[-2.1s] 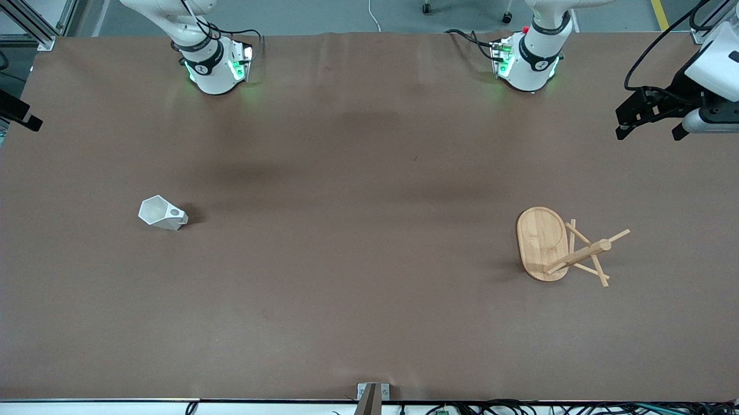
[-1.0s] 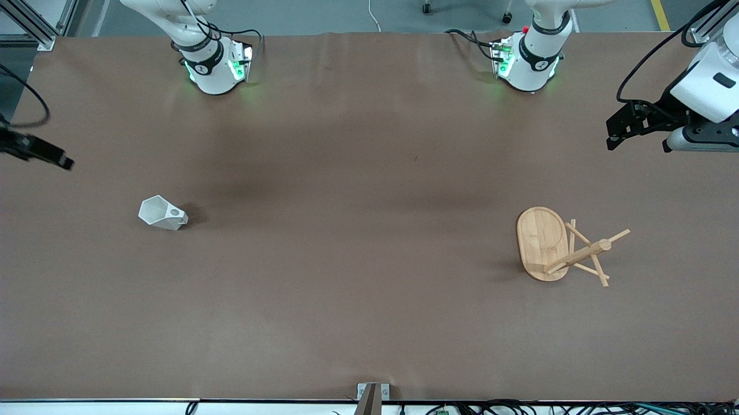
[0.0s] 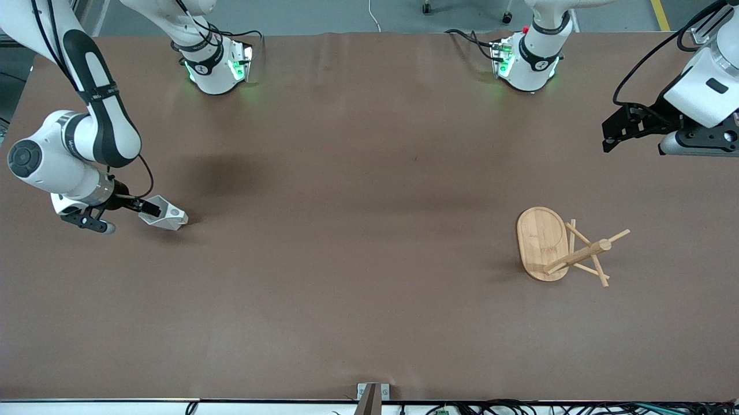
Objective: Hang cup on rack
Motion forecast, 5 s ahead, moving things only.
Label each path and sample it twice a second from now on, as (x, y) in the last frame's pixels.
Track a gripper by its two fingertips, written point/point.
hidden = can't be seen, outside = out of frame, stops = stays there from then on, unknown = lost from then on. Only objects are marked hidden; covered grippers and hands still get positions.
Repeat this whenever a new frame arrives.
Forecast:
white faceted cup: (163, 213) (164, 213) (185, 209) (211, 204) (238, 198) (286, 168) (312, 152) (328, 144) (338, 139) stops
robot's left gripper: (607, 147)/(659, 149) (606, 147)/(658, 149) (606, 147)/(658, 149) (605, 147)/(657, 149) (559, 136)/(610, 144) (436, 94)/(476, 118) (370, 74)/(398, 108) (368, 88)/(384, 126) (361, 105)/(376, 144) (357, 113)/(367, 153) (353, 127)/(359, 166)
robot's right gripper: (129, 204)/(155, 213) (141, 209)/(153, 213) (145, 211)/(147, 211) (124, 223)/(125, 223) (211, 209)/(212, 209) (278, 173)/(278, 172) (315, 151)/(315, 151) (329, 145)/(329, 145) stops

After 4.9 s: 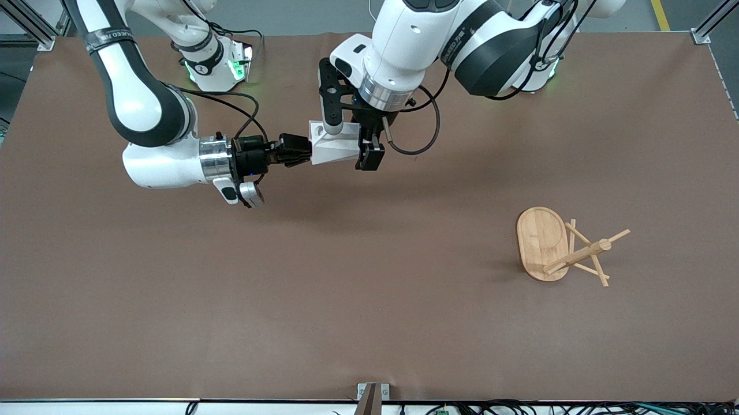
white faceted cup: (337, 142) (336, 143) (337, 147) (341, 154) (355, 170) (392, 193) (442, 202) (492, 211) (530, 217) (541, 219) (553, 222)
robot's left gripper: (354, 127)/(360, 165) (351, 131)/(355, 160) (352, 131)/(355, 160) (356, 137)/(360, 167) (367, 150)/(374, 179) (399, 168)/(417, 196) (450, 189)/(476, 211) (493, 194)/(520, 209) (525, 188)/(550, 202) (541, 188)/(565, 203) (550, 196)/(574, 212)
robot's right gripper: (330, 146)/(330, 146) (329, 149)/(329, 149) (329, 149)/(329, 149) (318, 151)/(320, 140) (228, 183)/(244, 174) (115, 192)/(149, 193) (31, 153)/(72, 158) (4, 126)/(47, 135) (1, 125)/(46, 132) stops

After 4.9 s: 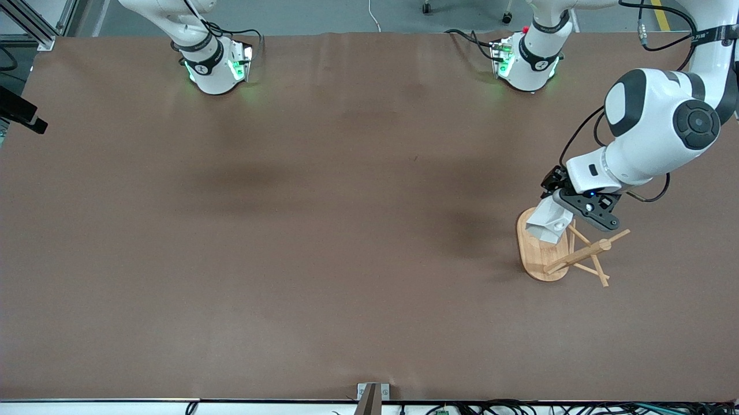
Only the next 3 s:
white faceted cup: (550, 220) (561, 228) (567, 235) stops
robot's left gripper: (547, 193)/(571, 209) (557, 201)/(581, 216) (562, 206)/(590, 223) (569, 210)/(604, 228) (592, 181)/(635, 189) (602, 144)/(650, 143) (606, 137)/(655, 136)

